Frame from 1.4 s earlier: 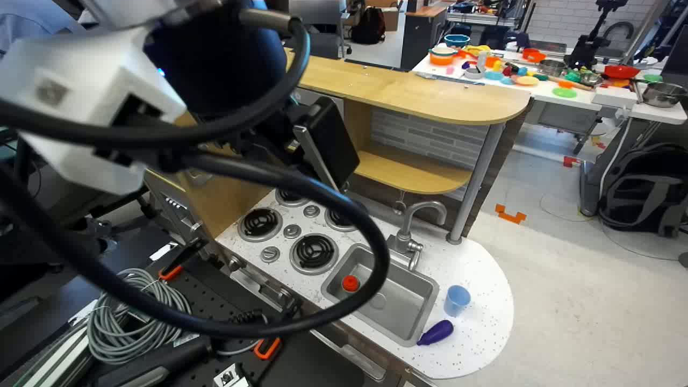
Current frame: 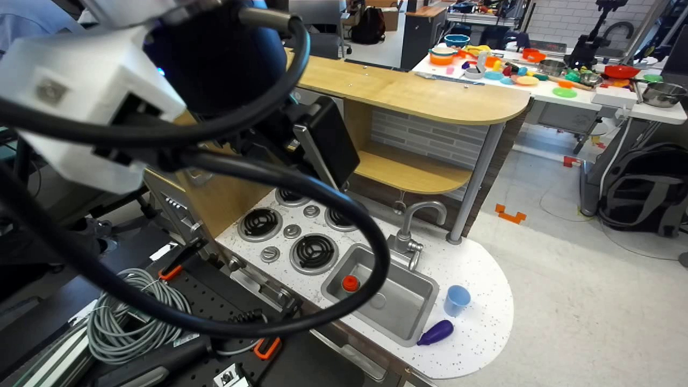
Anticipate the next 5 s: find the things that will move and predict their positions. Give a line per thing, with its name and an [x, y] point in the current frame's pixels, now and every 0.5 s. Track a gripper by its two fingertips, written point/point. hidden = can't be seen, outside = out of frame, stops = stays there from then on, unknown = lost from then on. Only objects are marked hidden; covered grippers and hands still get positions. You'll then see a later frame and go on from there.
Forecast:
gripper: [336, 200]/[272, 175] [325, 221]/[261, 194] [358, 317]/[298, 283] [393, 386]/[341, 342] outside outside/[412, 364] [466, 373]/[426, 340] [452, 357]/[416, 328] [444, 351]/[416, 329] [436, 346]/[425, 337] [436, 345]/[424, 337]

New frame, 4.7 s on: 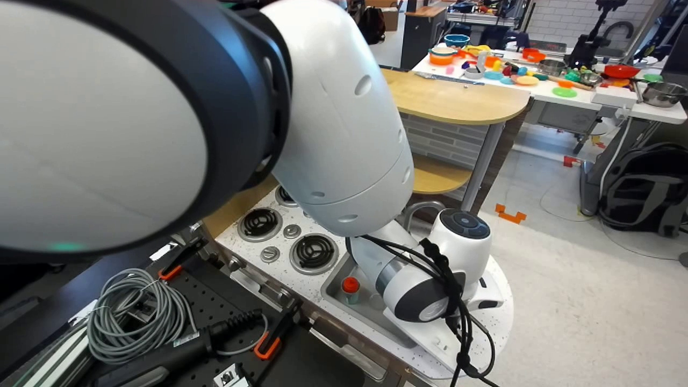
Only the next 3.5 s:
purple toy eggplant: hidden hidden [410, 324] [406, 318] [402, 313] [399, 312] stops
gripper: [437, 347]/[425, 338] [425, 339]/[413, 332] [405, 331]/[394, 324] [396, 326]/[385, 320] [397, 319]/[386, 313] [394, 328]/[384, 322] [398, 327]/[379, 316] [417, 313]/[383, 296]

